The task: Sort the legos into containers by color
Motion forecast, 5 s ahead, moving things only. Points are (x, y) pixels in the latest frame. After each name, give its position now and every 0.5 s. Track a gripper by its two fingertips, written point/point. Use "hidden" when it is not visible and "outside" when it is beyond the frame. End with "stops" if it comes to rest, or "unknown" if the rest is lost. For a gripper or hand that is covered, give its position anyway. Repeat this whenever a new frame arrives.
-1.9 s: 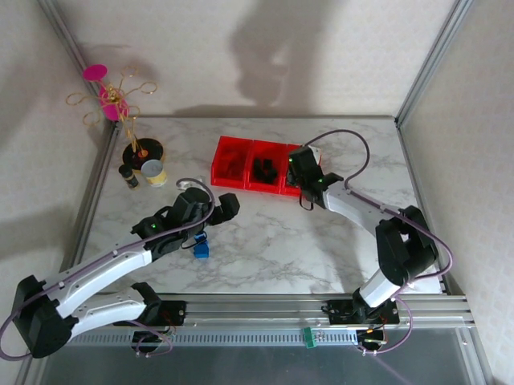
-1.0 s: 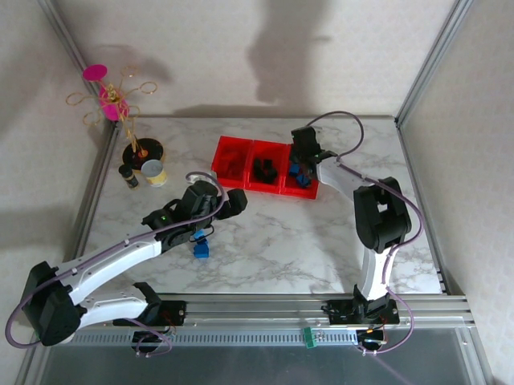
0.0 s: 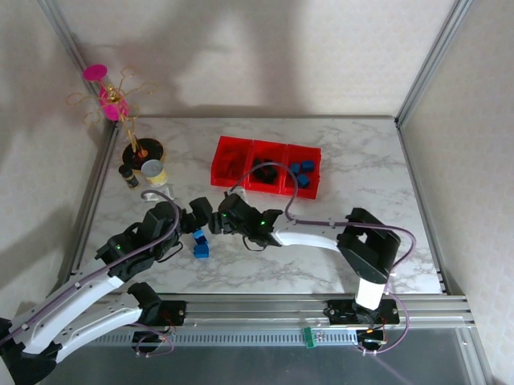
blue lego brick: (201, 240) hidden hidden hidden hidden hidden hidden (234, 231) stops
robot's left gripper: (179, 212)/(204, 201) (157, 223)/(182, 208) (154, 224)/(179, 208) (155, 224)/(180, 207) (161, 221)/(186, 205) (166, 219)/(191, 204) (167, 218)/(193, 204) (174, 214)/(199, 200) (198, 202)/(224, 191) (203, 197)/(229, 187) (199, 195)/(225, 185)
robot's right gripper: (214, 219)/(238, 216) (186, 227)/(208, 221) (191, 237)/(205, 231) (196, 234)/(204, 230) (210, 223)/(218, 221) (225, 225)/(235, 223) (227, 222)/(236, 220) (241, 202)/(249, 201) (298, 162)/(306, 164) (297, 151)/(307, 154) (282, 153)/(296, 155)

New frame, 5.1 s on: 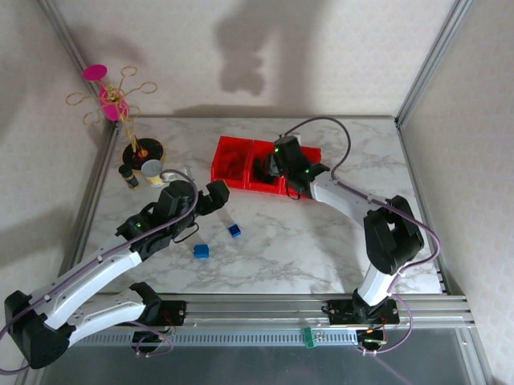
blue lego brick: (234, 231) (234, 231) hidden hidden hidden hidden hidden hidden (293, 184) stops
robot's left gripper: (197, 196)/(222, 185) (181, 212)/(206, 199) (176, 218)/(200, 205) (177, 219)/(202, 205) (189, 211)/(214, 199) (203, 202)/(228, 192) (207, 199)/(232, 190) (203, 196)/(228, 187) (183, 206)/(208, 195) (165, 219)/(190, 205) (156, 223)/(180, 207)
robot's right gripper: (272, 160)/(287, 161) (232, 217)/(250, 212) (226, 229)/(243, 222) (231, 227)/(239, 224) (245, 201)/(253, 199) (292, 169)/(300, 170) (294, 165)/(305, 168) (278, 162)/(294, 164) (237, 207)/(257, 203) (207, 249)/(228, 239) (187, 253)/(209, 242)

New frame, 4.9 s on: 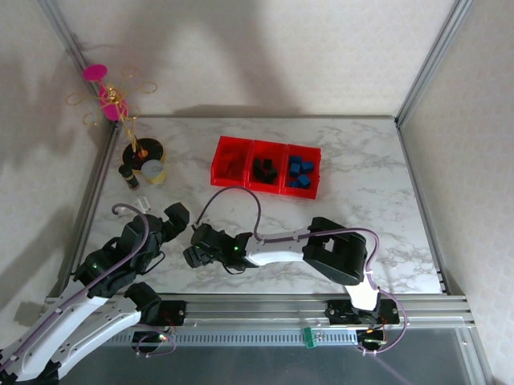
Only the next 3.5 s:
robot's left gripper: (156, 223)/(180, 207) (155, 223)/(179, 207) (158, 222)/(182, 206) (172, 211)/(197, 197) (188, 200)/(213, 188) (191, 196)/(216, 185) (166, 186)/(193, 171) (130, 195)/(156, 179)
robot's right gripper: (190, 253)/(211, 242) (190, 253)/(208, 243) (199, 249)/(211, 243) (240, 200)/(252, 199) (293, 166)/(306, 169) (289, 160)/(308, 163) (332, 156)/(359, 167) (363, 185)/(388, 198)

